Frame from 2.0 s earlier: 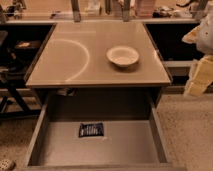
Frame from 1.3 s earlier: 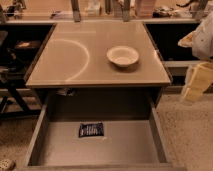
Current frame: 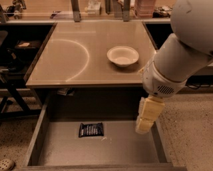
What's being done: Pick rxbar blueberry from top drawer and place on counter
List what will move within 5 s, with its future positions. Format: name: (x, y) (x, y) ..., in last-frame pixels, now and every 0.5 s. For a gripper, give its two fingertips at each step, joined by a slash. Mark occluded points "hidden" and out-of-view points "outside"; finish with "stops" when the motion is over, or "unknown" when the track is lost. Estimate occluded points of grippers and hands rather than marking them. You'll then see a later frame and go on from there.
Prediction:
robot gripper with yellow fingers: (141, 132)/(139, 72) (121, 140)/(120, 87) (110, 144)/(110, 95) (104, 147)/(105, 100) (94, 149)/(97, 106) (86, 151)/(90, 110) (86, 153)/(91, 112) (88, 155)/(93, 115) (89, 154)/(93, 118) (89, 150)/(92, 121) (89, 145)/(92, 124)

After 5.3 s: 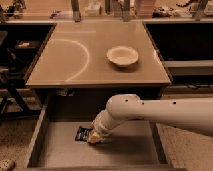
dark blue RXBAR snack bar: (88, 135) (90, 132) (95, 122) (98, 110) (97, 96) (94, 84) (86, 75) (77, 69) (68, 67) (64, 68) (64, 68)
robot gripper with yellow fingers: (89, 141)/(91, 127) (91, 138)/(92, 124) (95, 129)/(97, 115) (97, 116)/(99, 102) (96, 103)/(98, 88) (93, 90)/(95, 76) (87, 80)/(88, 68) (77, 74)/(79, 62) (68, 70)/(70, 60) (66, 71)/(68, 60) (66, 72)/(67, 56)

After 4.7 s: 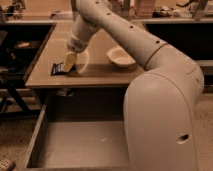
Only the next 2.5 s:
robot gripper with yellow fingers: (65, 71)/(67, 60) (66, 73)/(68, 54) (66, 74)/(69, 49) (68, 71)/(70, 41) (70, 60)/(73, 30) (72, 53)/(75, 22)

